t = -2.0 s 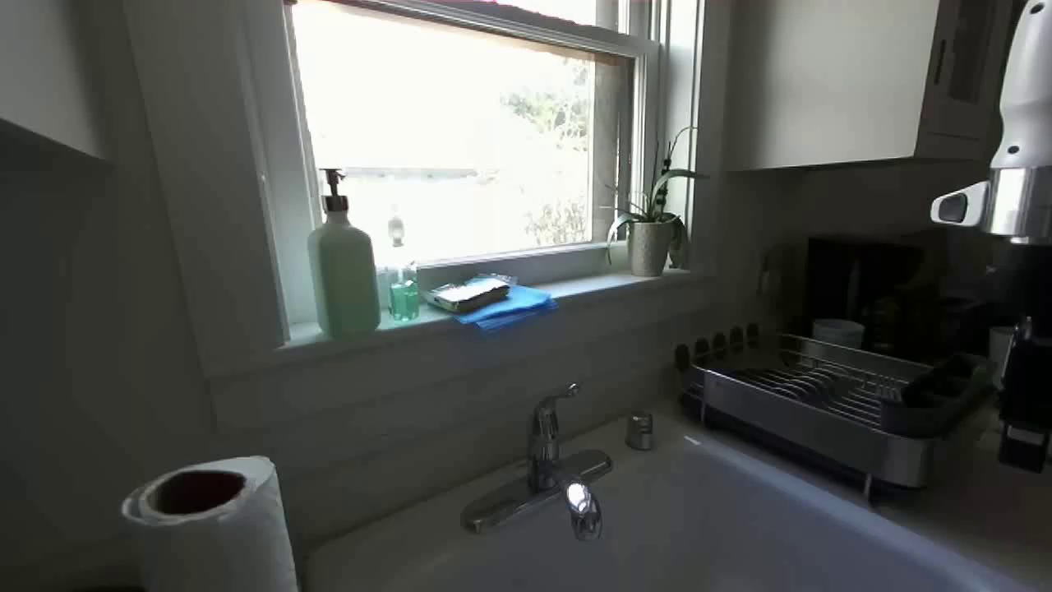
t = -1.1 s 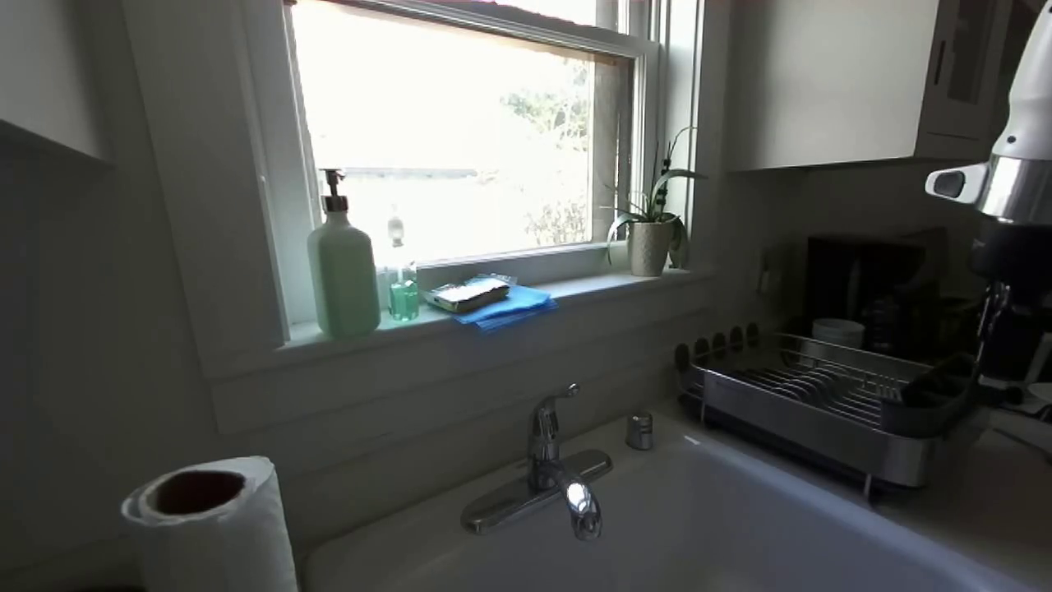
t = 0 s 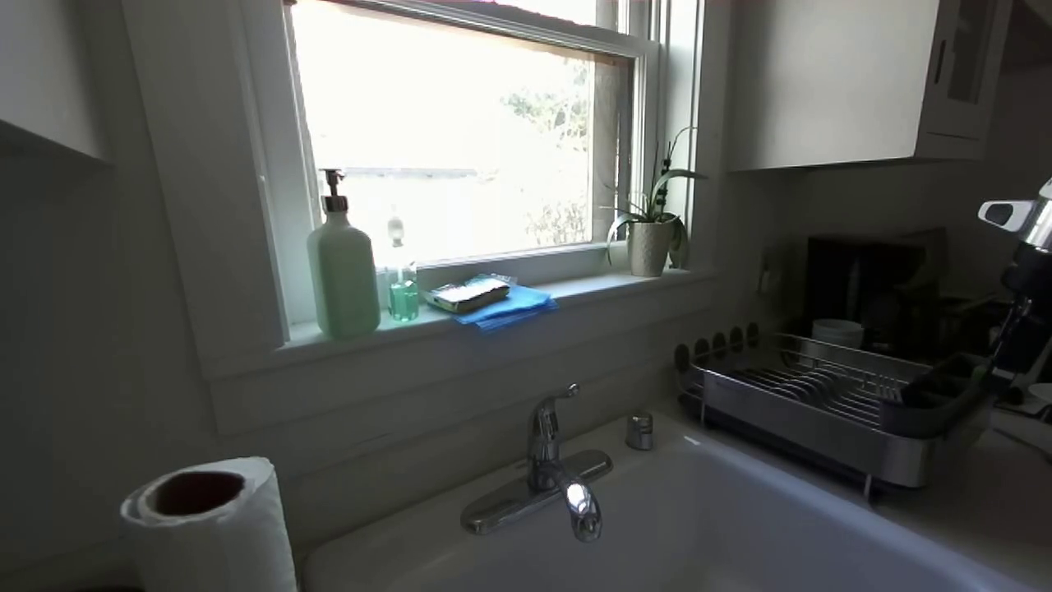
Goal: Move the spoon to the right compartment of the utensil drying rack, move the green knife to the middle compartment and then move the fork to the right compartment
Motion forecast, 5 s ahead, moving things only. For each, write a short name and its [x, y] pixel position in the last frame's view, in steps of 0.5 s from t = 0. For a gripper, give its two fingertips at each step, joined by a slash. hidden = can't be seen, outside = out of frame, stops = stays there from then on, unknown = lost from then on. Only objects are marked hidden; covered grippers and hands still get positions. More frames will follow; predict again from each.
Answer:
black spoon: [937, 385] [937, 385] [937, 385] [937, 385] [937, 385] [945, 368] [955, 347] [975, 319] [969, 327] [963, 344] [958, 359]
gripper: [1000, 356]/[991, 387] [1001, 353]/[988, 383] [963, 361]/[940, 382] [927, 380]/[914, 392] [925, 383]/[922, 385] [934, 349]/[932, 351] [950, 305]/[948, 306] [982, 268]/[980, 269] [980, 290]/[978, 290] [963, 316]/[961, 316] [958, 343]/[949, 345]

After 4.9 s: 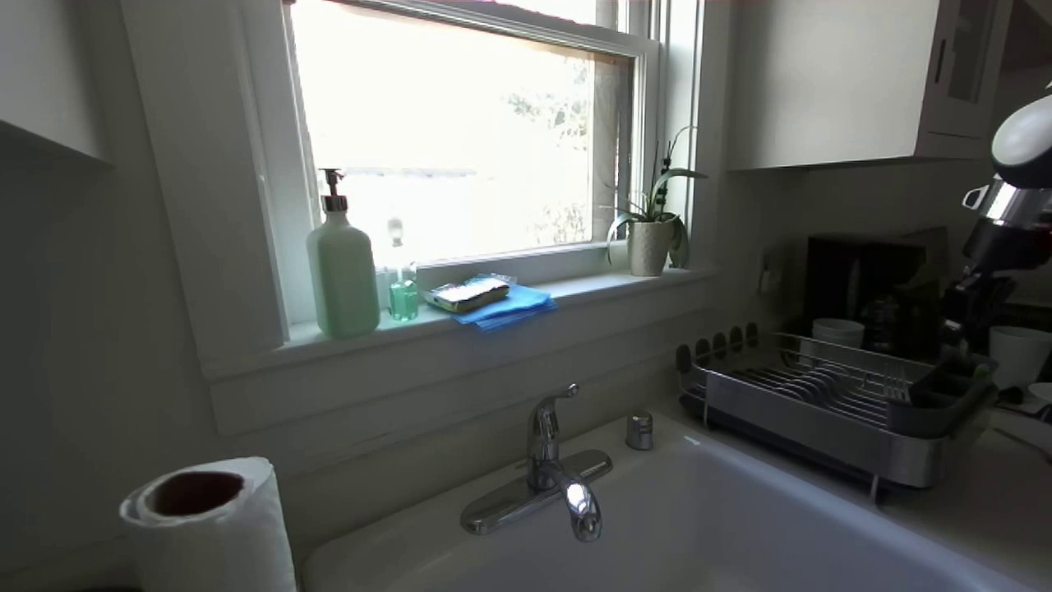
gripper: [958, 340]/[951, 342] [966, 350]/[936, 355] [1012, 340]/[962, 348] [1018, 352]/[966, 362] [1010, 377]/[970, 381] [999, 364]/[960, 366] [987, 361]/[966, 362] [991, 361]/[965, 362] [996, 360]/[957, 362] [987, 358]/[948, 363] [981, 357]/[954, 366]

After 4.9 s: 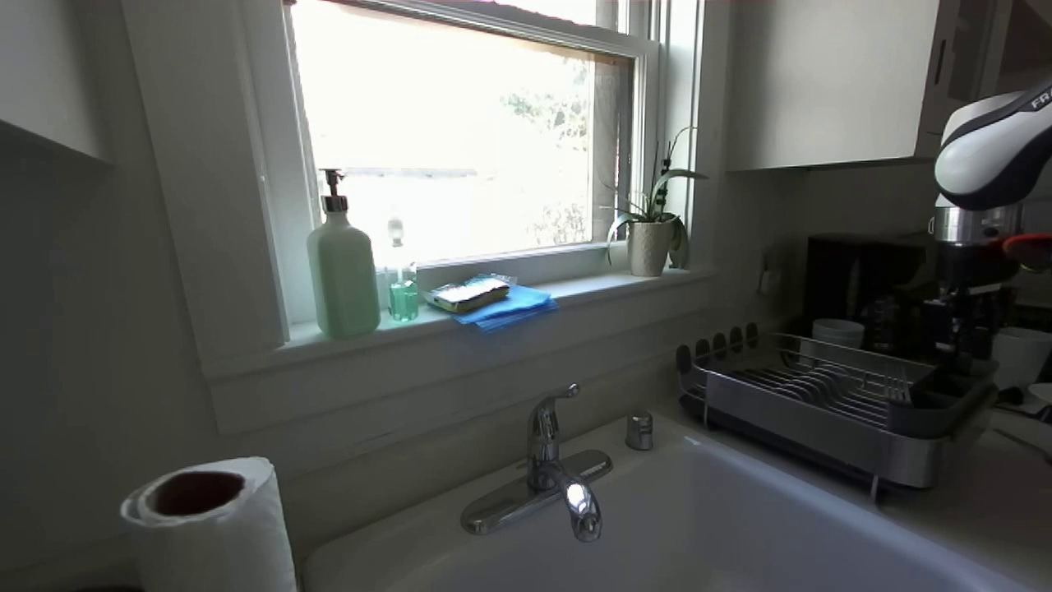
green knife: [970, 383] [970, 383] [970, 383] [973, 377] [977, 371] [988, 351] [991, 314] [976, 288] [956, 309] [961, 345] [953, 377]
gripper: [982, 356]/[953, 365] [983, 360]/[963, 370] [979, 363]/[972, 369] [975, 350]/[974, 351] [984, 338]/[983, 339] [1005, 308]/[1004, 309] [1023, 263]/[1022, 264] [1010, 227]/[1010, 228] [985, 249]/[985, 250] [985, 285]/[985, 286] [987, 306]/[987, 313]

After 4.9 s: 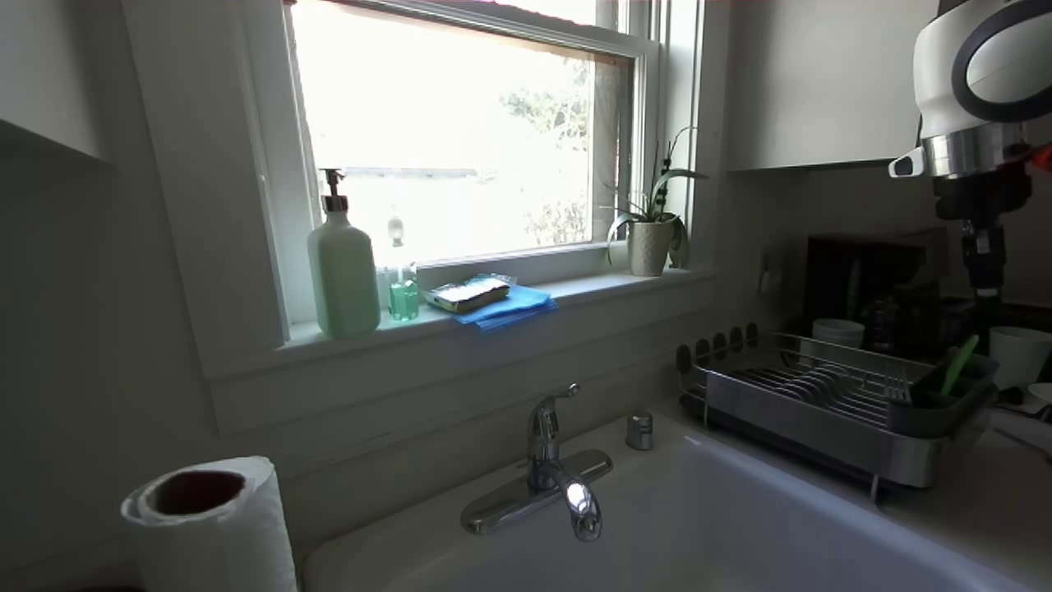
gripper: [991, 306]/[991, 310] [948, 302]/[938, 315] [925, 330]/[899, 344] [926, 362]/[901, 372] [894, 371]/[884, 375] [890, 370]/[888, 371] [907, 339]/[905, 339] [943, 294]/[941, 294] [933, 320]/[919, 323] [907, 356]/[888, 369] [902, 392]/[890, 405]

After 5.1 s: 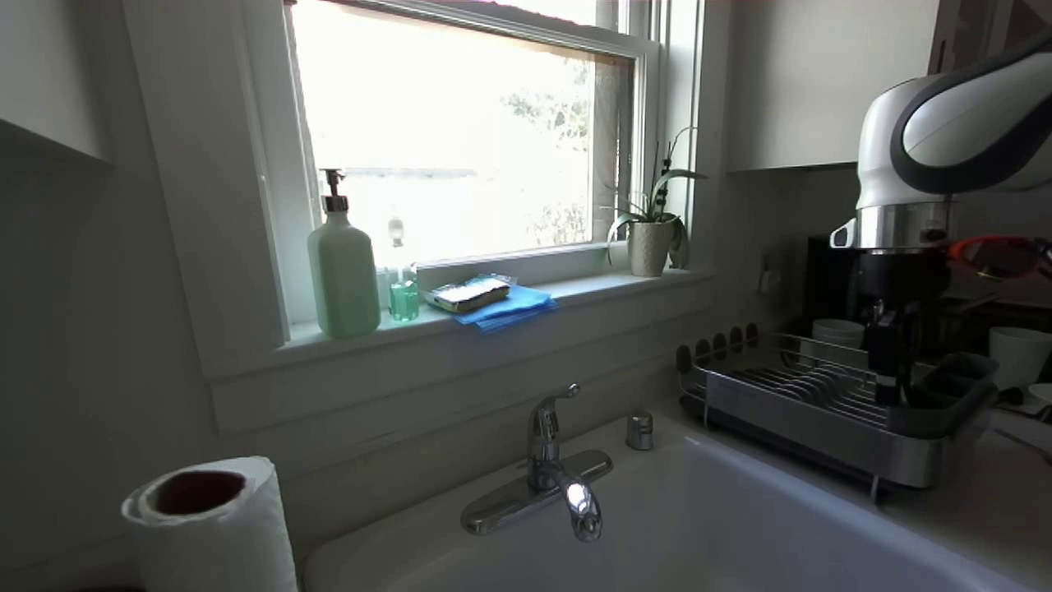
dark fork: [917, 408] [917, 406] [922, 396] [936, 379] [955, 339] [989, 305] [986, 309] [966, 331] [962, 343] [959, 354] [957, 362]
gripper: [899, 393]/[889, 403] [895, 386]/[893, 387] [904, 366]/[904, 367] [926, 334]/[925, 335] [953, 279]/[953, 280] [996, 247]/[995, 247] [1002, 255]/[1001, 255] [979, 288]/[979, 288] [970, 311]/[970, 311] [965, 325]/[965, 326] [967, 339]/[965, 340]

